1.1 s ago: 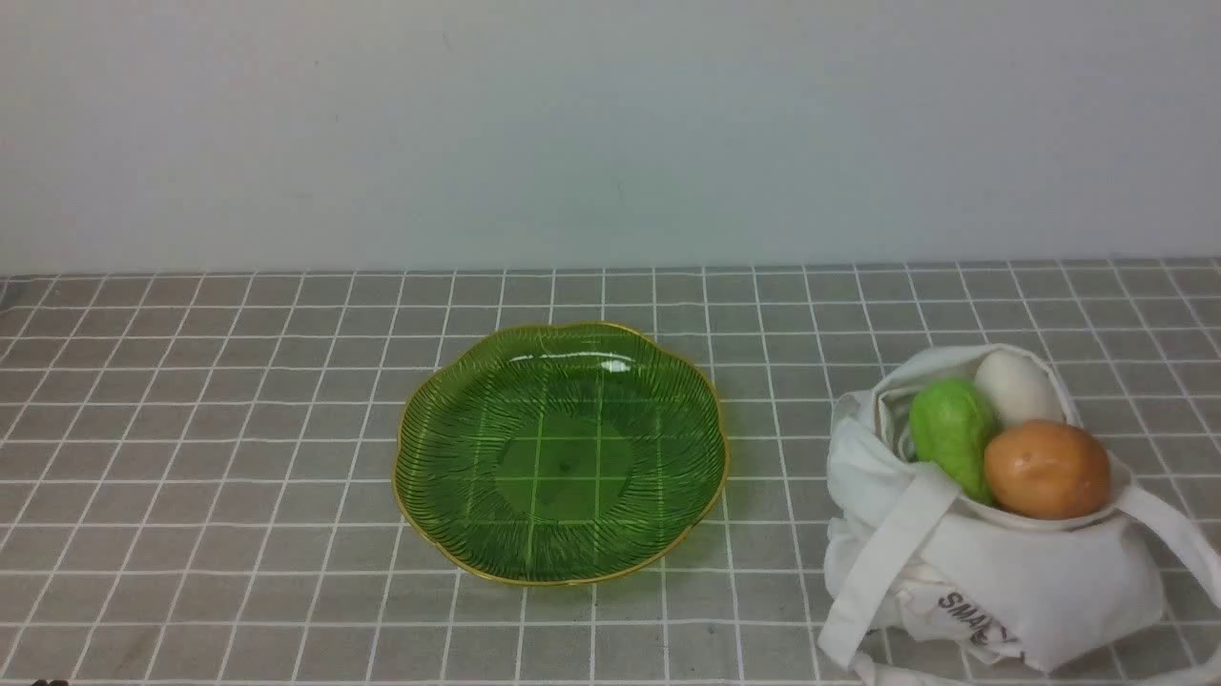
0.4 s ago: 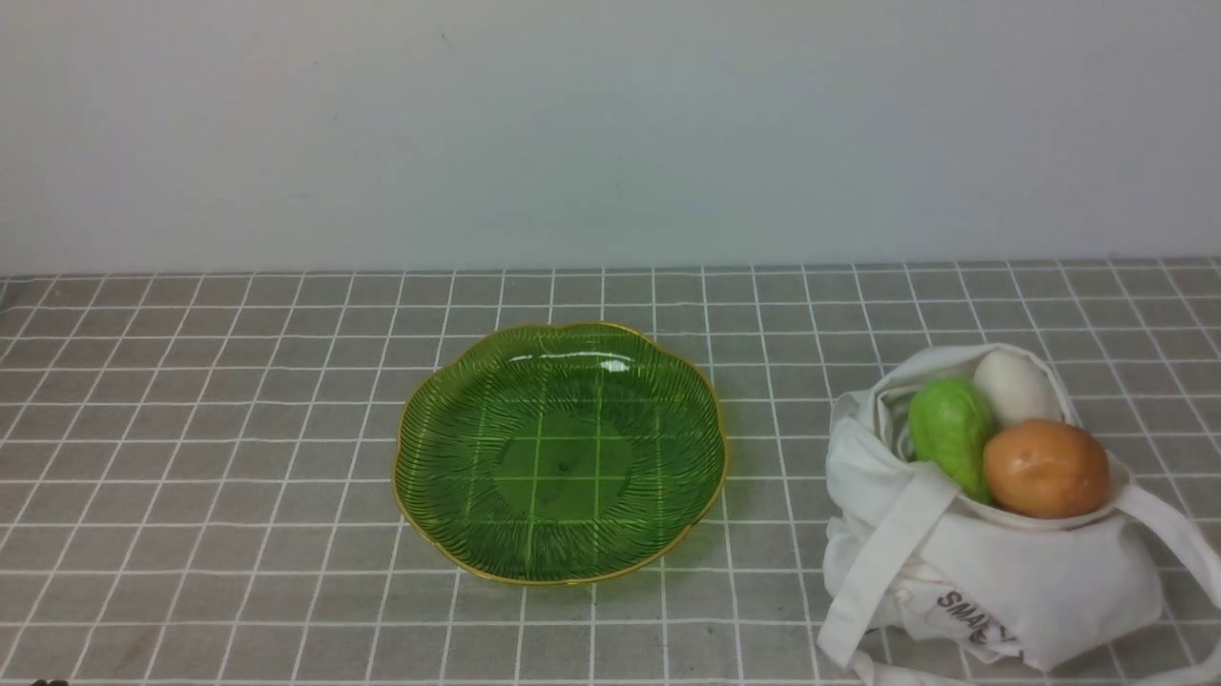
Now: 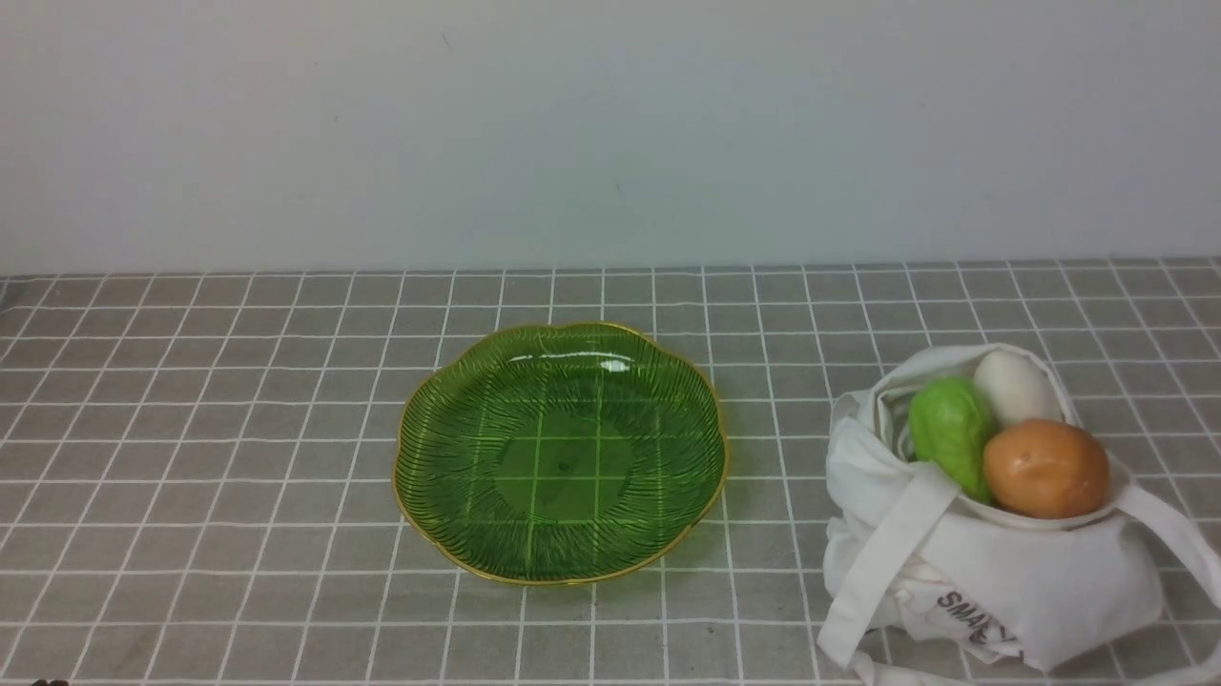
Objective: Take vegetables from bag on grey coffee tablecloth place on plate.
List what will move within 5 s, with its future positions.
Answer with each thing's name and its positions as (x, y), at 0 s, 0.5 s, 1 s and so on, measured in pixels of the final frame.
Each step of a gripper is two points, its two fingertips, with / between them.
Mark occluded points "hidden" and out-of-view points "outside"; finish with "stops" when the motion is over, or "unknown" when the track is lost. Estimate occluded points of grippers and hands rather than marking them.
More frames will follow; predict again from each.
brown potato: (1047, 471) (1047, 471) (1047, 471) (1047, 471) (1047, 471) (1047, 471) (1057, 477) (982, 473) (828, 459) (673, 445) (590, 451)
robot's right gripper: outside outside outside outside (1013, 455)/(1021, 448) (1019, 468)/(1101, 407) (992, 494)/(1067, 420) (1026, 488)/(1086, 430) (855, 316)/(920, 276) (559, 444)/(614, 392) (539, 413)/(603, 370)

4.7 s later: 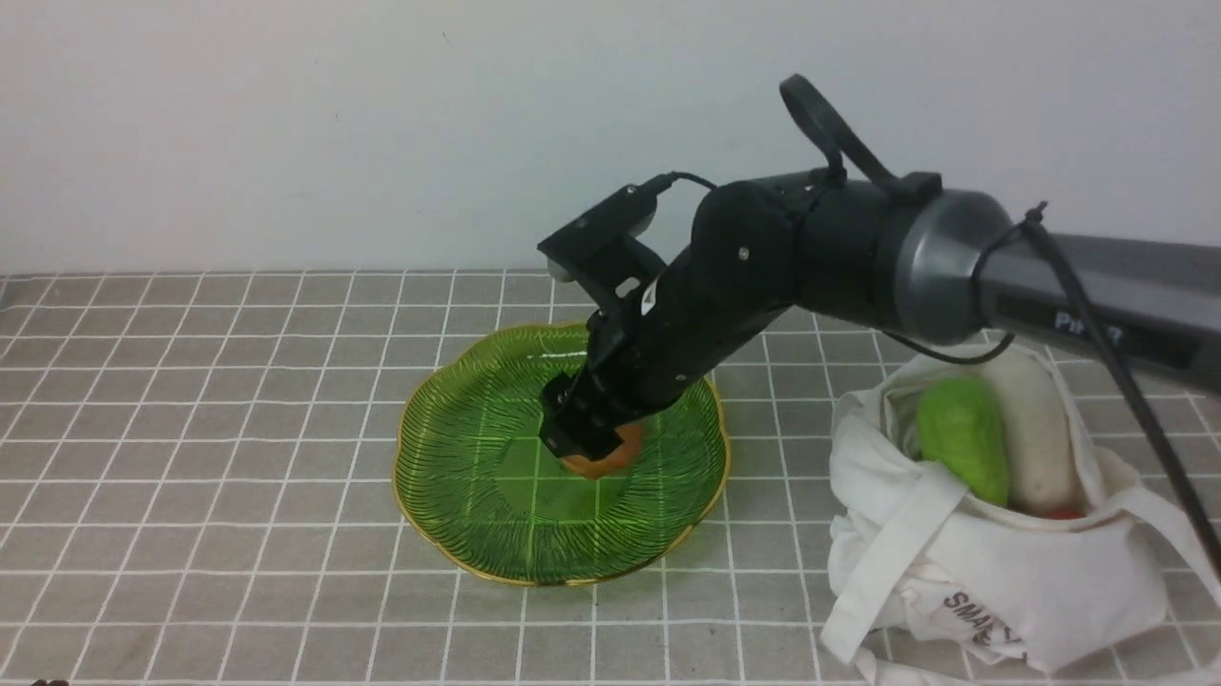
brown potato: (601, 438) (580, 462) (550, 476) (498, 459) (486, 456) (475, 454) stops
robot's right gripper: (556, 443)/(610, 396) (553, 393)/(629, 341) outside outside outside outside outside outside outside stops

